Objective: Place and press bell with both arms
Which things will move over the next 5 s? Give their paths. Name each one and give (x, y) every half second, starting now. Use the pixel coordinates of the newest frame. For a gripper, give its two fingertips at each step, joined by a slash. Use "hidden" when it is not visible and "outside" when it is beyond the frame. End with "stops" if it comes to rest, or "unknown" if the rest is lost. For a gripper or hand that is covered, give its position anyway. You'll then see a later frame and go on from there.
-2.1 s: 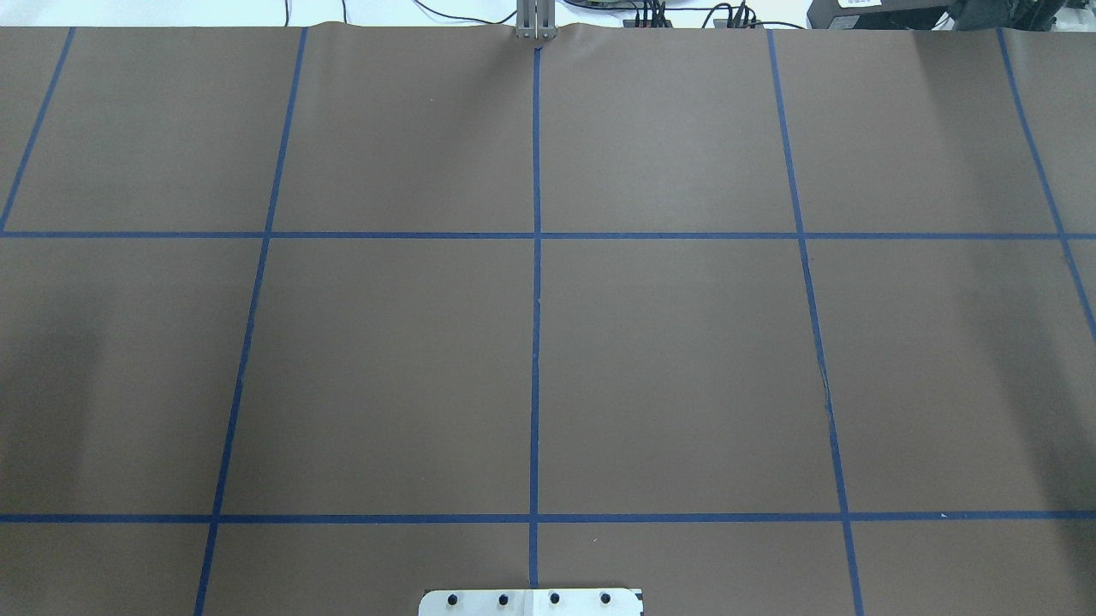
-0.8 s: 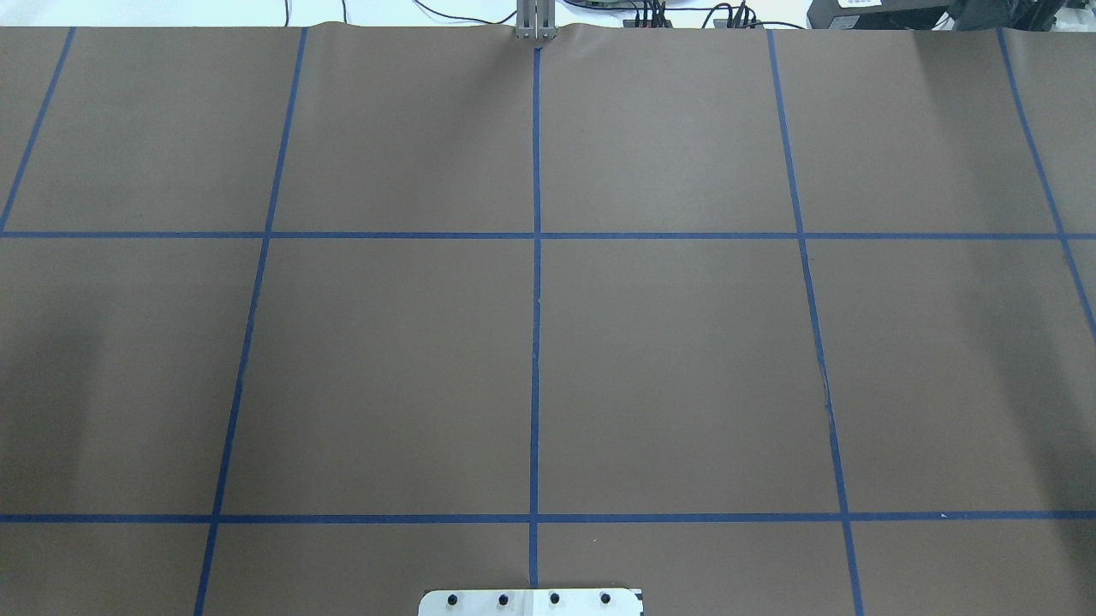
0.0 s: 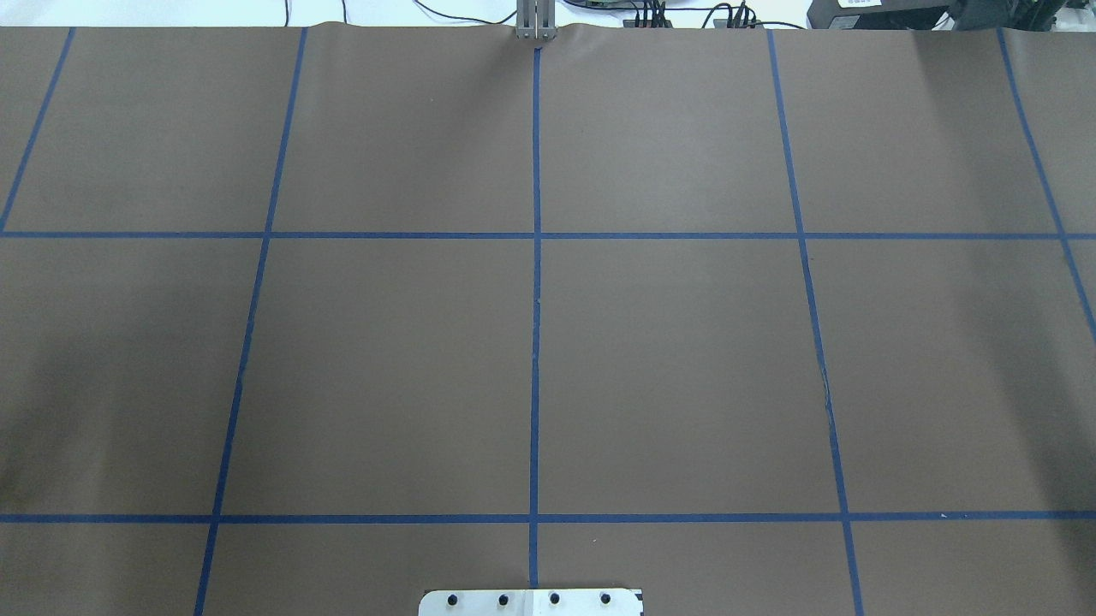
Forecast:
small blue bell: hidden hidden (135, 293) (289, 250) (451, 260) (511, 293) (529, 315) stops
robot's left gripper: outside outside (97, 312)/(147, 320) (283, 252)/(334, 255) (433, 266)/(479, 264) (495, 298)/(539, 295) (512, 321)/(558, 319) (503, 311)/(565, 309) (464, 243)/(531, 238) (235, 206)/(304, 207) outside/(38, 197)
robot's right gripper: outside outside outside outside outside outside outside outside outside (1089, 187)/outside (984, 161)/(1037, 165)

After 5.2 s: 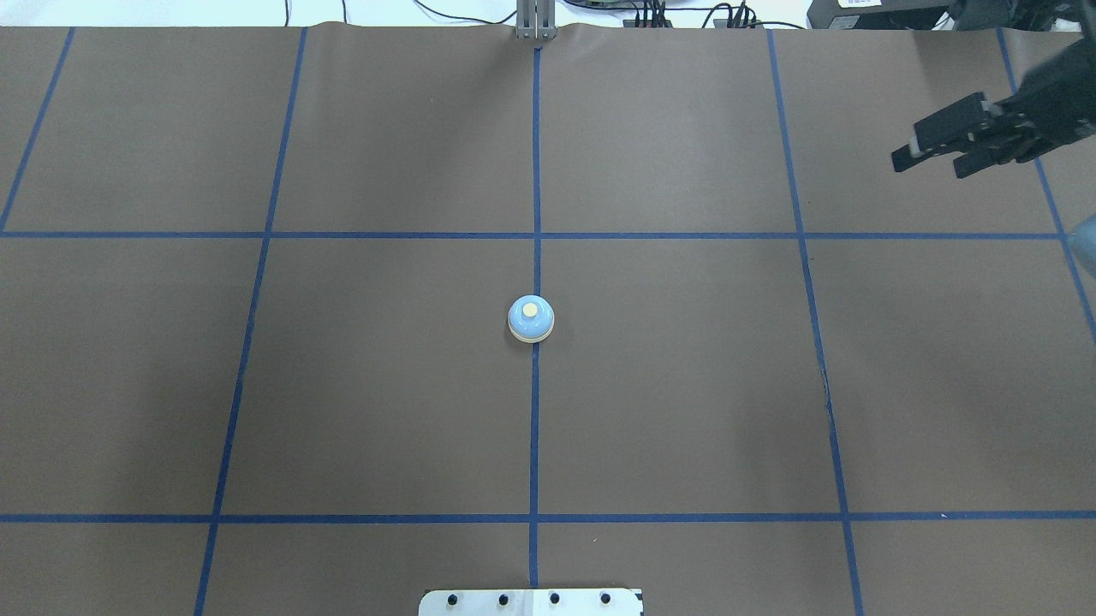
robot's right gripper: (895, 163)/(953, 168) (740, 169)/(812, 168) (584, 239)/(658, 234) (520, 281)/(560, 276) (532, 298)/(532, 298) (532, 306)/(532, 306) (531, 311)/(531, 311) (519, 300)/(519, 300) (526, 262)/(545, 261) (609, 208)/(679, 203) (775, 167)/(846, 155)

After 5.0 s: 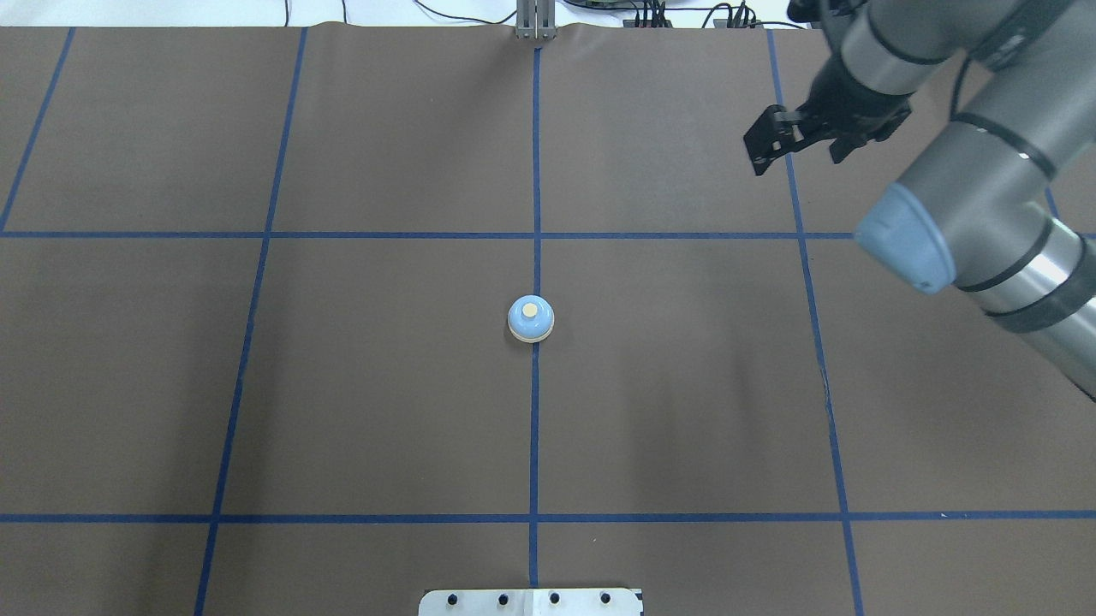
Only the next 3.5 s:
robot's right gripper: (762, 169)/(833, 157) (984, 175)/(1050, 154) outside outside stops

